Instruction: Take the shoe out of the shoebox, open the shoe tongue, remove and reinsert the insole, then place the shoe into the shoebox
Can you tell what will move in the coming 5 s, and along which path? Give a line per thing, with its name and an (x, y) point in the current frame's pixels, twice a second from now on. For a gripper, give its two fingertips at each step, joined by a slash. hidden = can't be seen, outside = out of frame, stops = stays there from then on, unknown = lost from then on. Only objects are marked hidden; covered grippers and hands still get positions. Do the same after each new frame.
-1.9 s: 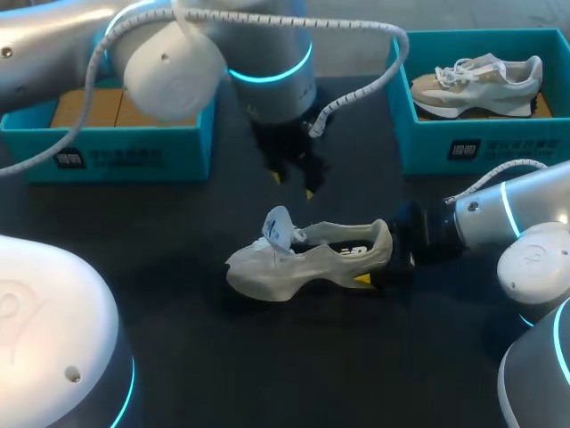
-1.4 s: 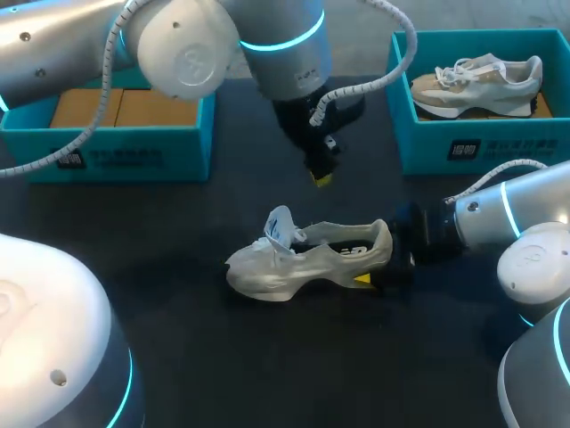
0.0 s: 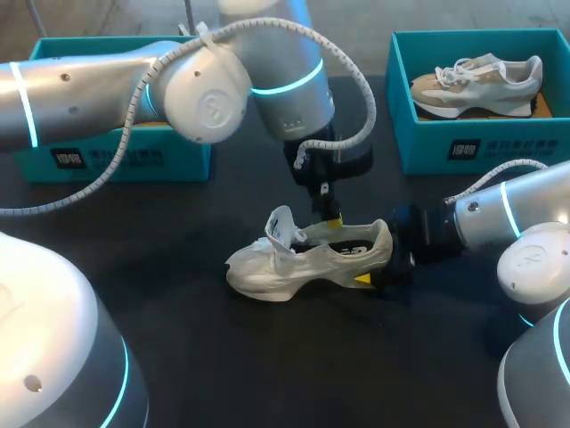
blue and black insole: (319, 256) (319, 256) (319, 256) (319, 256) (319, 256) (319, 256) (319, 256) (319, 254) (321, 249) (322, 244) (326, 240)
robot's left gripper: (337, 225)/(337, 225) (342, 238)/(342, 239) (343, 249)/(342, 250) (337, 260)/(337, 261) (338, 255)/(335, 268) (337, 259)/(335, 273) (334, 268)/(334, 269) (331, 262)/(330, 263) (324, 246)/(324, 247) (327, 232)/(327, 233) (341, 225)/(340, 226)

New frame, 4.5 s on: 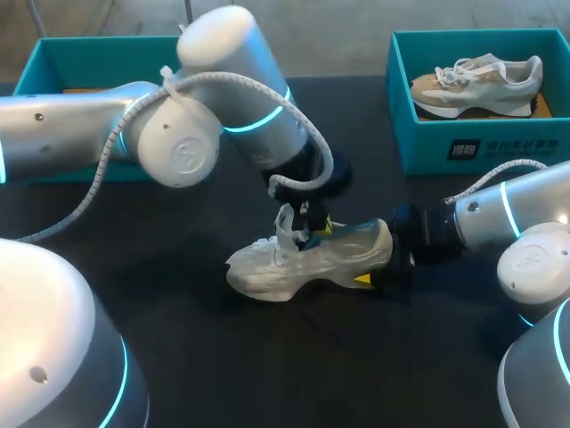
blue and black insole: (322, 244) (326, 240) (328, 239) (329, 239) (329, 239) (334, 235) (339, 231) (346, 221) (352, 185) (363, 150) (372, 129)
robot's left gripper: (327, 232)/(327, 233) (341, 225)/(340, 226) (353, 221)/(351, 235) (355, 224)/(354, 240) (357, 222)/(359, 240) (358, 223)/(361, 242) (363, 229)/(364, 232) (373, 208)/(373, 211) (383, 164)/(383, 166) (397, 124)/(397, 127) (410, 86)/(410, 88)

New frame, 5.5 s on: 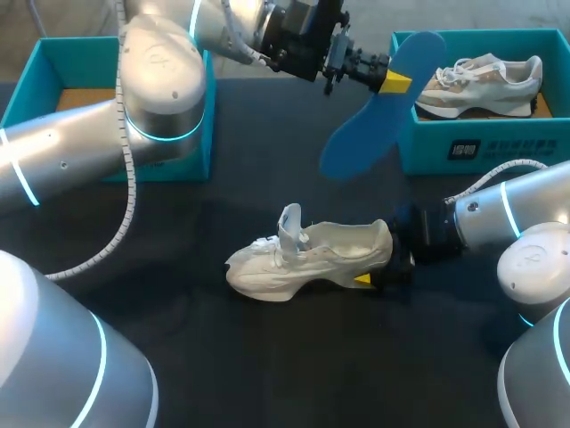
blue and black insole: (381, 111) (380, 96) (386, 81) (393, 82) (400, 86) (402, 87) (405, 88) (409, 89) (411, 87) (419, 85) (401, 98)
robot's left gripper: (408, 83)/(408, 85) (407, 67)/(407, 68) (408, 33)/(408, 34) (418, 33)/(418, 33) (415, 31)/(415, 30) (414, 42)/(414, 41) (416, 37)/(416, 36) (419, 39)/(419, 38) (426, 34)/(426, 33) (436, 28)/(437, 27) (418, 42)/(419, 41)

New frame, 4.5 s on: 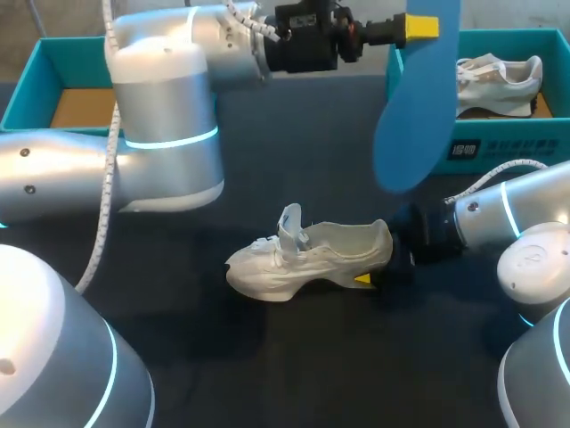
blue and black insole: (419, 85) (401, 98) (394, 116) (389, 127) (381, 134) (372, 136) stops
robot's left gripper: (436, 28)/(437, 27) (418, 42)/(419, 41) (410, 60)/(411, 59) (403, 74)/(404, 73) (397, 72)/(397, 71) (385, 79)/(385, 78) stops
robot's right gripper: (357, 279)/(357, 245) (357, 279)/(357, 245) (357, 279)/(357, 245) (357, 279)/(357, 245) (357, 279)/(357, 245) (357, 279)/(357, 245) (357, 279)/(357, 245) (357, 282)/(357, 243) (368, 274)/(369, 234) (384, 263)/(385, 222) (385, 257)/(389, 217)

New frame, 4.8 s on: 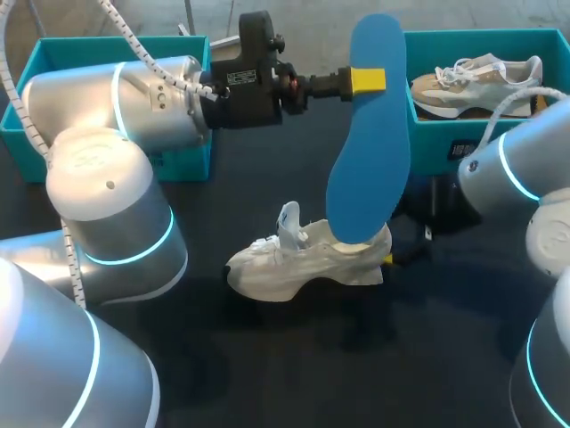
blue and black insole: (370, 136) (370, 136) (370, 136) (370, 136) (370, 136) (368, 135) (362, 136) (354, 140) stops
robot's left gripper: (385, 80)/(385, 79) (385, 80)/(385, 79) (385, 80)/(385, 79) (385, 80)/(385, 79) (385, 80)/(385, 79) (387, 81)/(388, 80) (380, 73)/(380, 72) (370, 81)/(370, 80) stops
robot's right gripper: (386, 260)/(388, 219) (381, 258)/(385, 218) (382, 256)/(384, 216) (378, 255)/(382, 215) (378, 255)/(382, 215) (378, 255)/(382, 215) (378, 255)/(382, 215) (379, 255)/(382, 215) (380, 236)/(381, 195) (361, 235)/(359, 195) (340, 244)/(336, 212)

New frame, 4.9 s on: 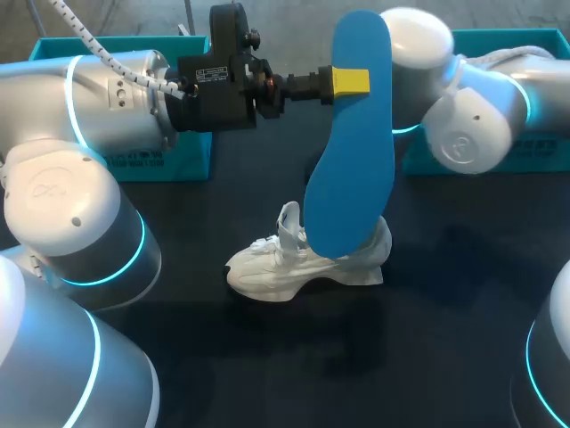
white sneaker: (307, 259) (311, 250) (315, 242) (318, 238) (321, 238) (330, 233) (330, 232) (318, 251) (318, 254) stops
robot's right gripper: (344, 244)/(340, 208) (334, 242)/(333, 232) (344, 241)/(345, 240) (352, 241)/(353, 240) (353, 243)/(354, 242) (359, 246)/(361, 245) (349, 255)/(351, 255) (338, 273)/(340, 273) (327, 276)/(343, 278) (317, 243)/(358, 256) (323, 232)/(363, 249)

